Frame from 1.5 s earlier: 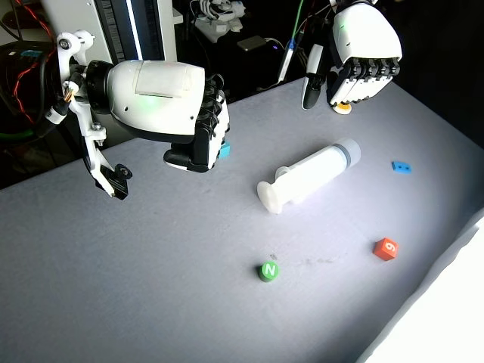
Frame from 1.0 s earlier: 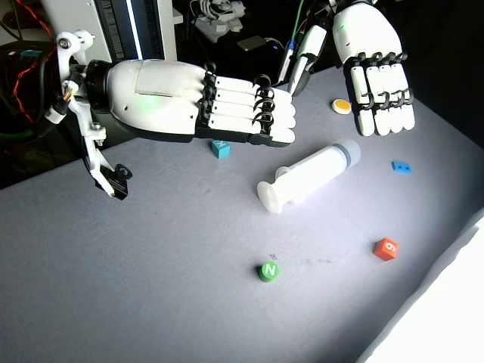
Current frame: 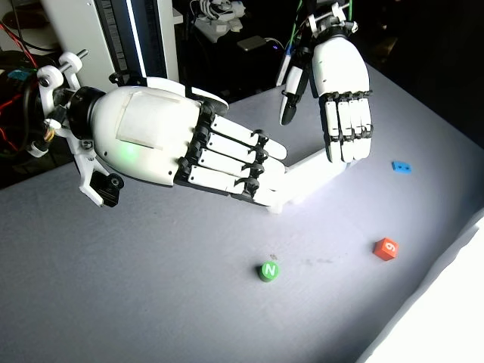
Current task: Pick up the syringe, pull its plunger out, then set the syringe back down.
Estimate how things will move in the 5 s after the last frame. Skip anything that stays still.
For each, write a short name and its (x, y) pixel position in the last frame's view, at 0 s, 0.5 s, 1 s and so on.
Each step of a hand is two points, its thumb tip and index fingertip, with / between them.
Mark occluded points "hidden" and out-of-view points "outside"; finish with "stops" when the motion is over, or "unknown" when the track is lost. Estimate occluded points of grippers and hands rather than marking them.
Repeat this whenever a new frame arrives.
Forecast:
large white plastic syringe: (310, 175) (310, 175) (310, 175) (310, 175) (310, 175) (310, 174) (308, 170) (311, 161) (317, 149) (319, 142) (321, 140)
left robot hand: (227, 109)/(286, 154) (233, 107)/(290, 158) (239, 105)/(294, 163) (245, 96)/(303, 155) (245, 94)/(302, 152) (247, 97)/(300, 160) (250, 101)/(301, 168) (254, 93)/(302, 167) (260, 79)/(306, 163) (268, 89)/(315, 190) (278, 103)/(320, 202)
right robot hand: (284, 124)/(335, 161) (285, 138)/(333, 176) (287, 152)/(332, 191) (289, 156)/(330, 198) (290, 157)/(328, 201) (290, 156)/(320, 199) (287, 155)/(311, 192) (289, 149)/(315, 185) (298, 139)/(327, 179) (303, 132)/(336, 174) (305, 128)/(338, 171)

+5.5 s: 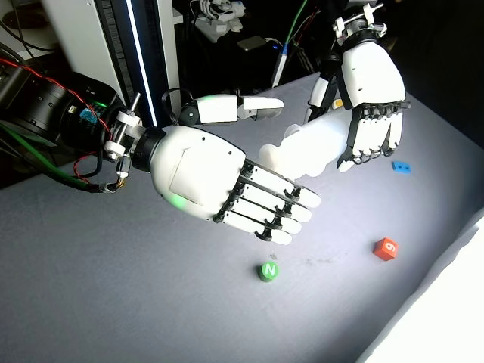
large white plastic syringe: (322, 139) (323, 138) (323, 138) (323, 139) (325, 139) (327, 140) (322, 139) (316, 137) (310, 136) (304, 136) (297, 138)
left robot hand: (283, 106)/(320, 201) (268, 117)/(320, 191) (262, 137)/(318, 198) (268, 138)/(322, 200) (275, 142)/(329, 201) (281, 146)/(331, 196) (279, 144)/(307, 178) (273, 140)/(297, 172) (265, 139)/(290, 170) (258, 139)/(282, 169) (245, 146)/(270, 177)
right robot hand: (306, 127)/(340, 170) (306, 126)/(342, 169) (305, 126)/(342, 170) (305, 126)/(342, 170) (306, 126)/(343, 169) (309, 127)/(348, 170) (306, 125)/(342, 169) (300, 125)/(336, 169) (293, 123)/(329, 168) (288, 122)/(323, 168) (290, 121)/(326, 167)

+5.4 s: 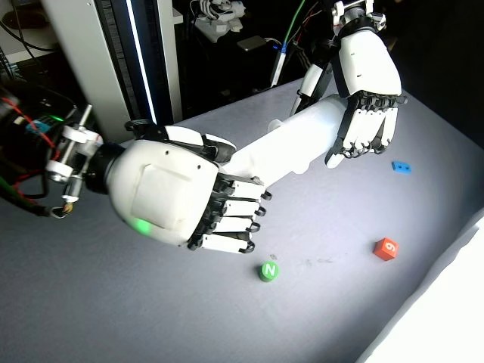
large white plastic syringe: (291, 141) (282, 143) (281, 147) (288, 151) (295, 156) (299, 160) (290, 164) (285, 168) (270, 175) (264, 180) (265, 183)
left robot hand: (235, 152)/(259, 183) (214, 159)/(235, 191) (204, 164)/(225, 198) (210, 164)/(236, 226) (215, 164)/(248, 254) (220, 162)/(256, 277) (221, 156)/(253, 280) (222, 155)/(250, 281) (220, 160)/(250, 280) (220, 164)/(251, 275) (219, 167)/(252, 273)
right robot hand: (291, 120)/(328, 167) (290, 120)/(327, 167) (295, 120)/(334, 166) (300, 122)/(340, 166) (304, 124)/(347, 165) (306, 126)/(349, 165) (300, 131)/(338, 170) (295, 137)/(329, 175) (280, 147)/(309, 182) (271, 154)/(299, 187) (272, 158)/(299, 190)

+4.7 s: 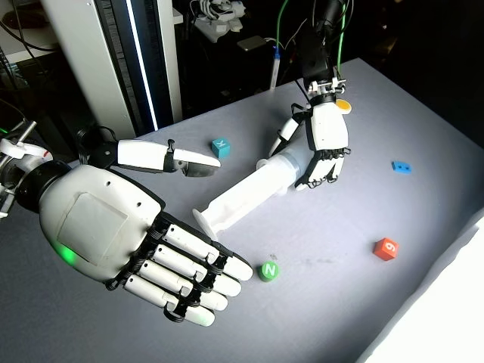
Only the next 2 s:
large white plastic syringe: (263, 182) (269, 187) (281, 198) (279, 195) (274, 187)
left robot hand: (219, 165)/(251, 273) (219, 168)/(252, 273) (217, 169)/(251, 271) (215, 165)/(250, 266) (214, 162)/(252, 256)
right robot hand: (270, 157)/(297, 189) (273, 160)/(303, 193) (276, 166)/(317, 202) (277, 164)/(326, 202) (286, 156)/(343, 198)

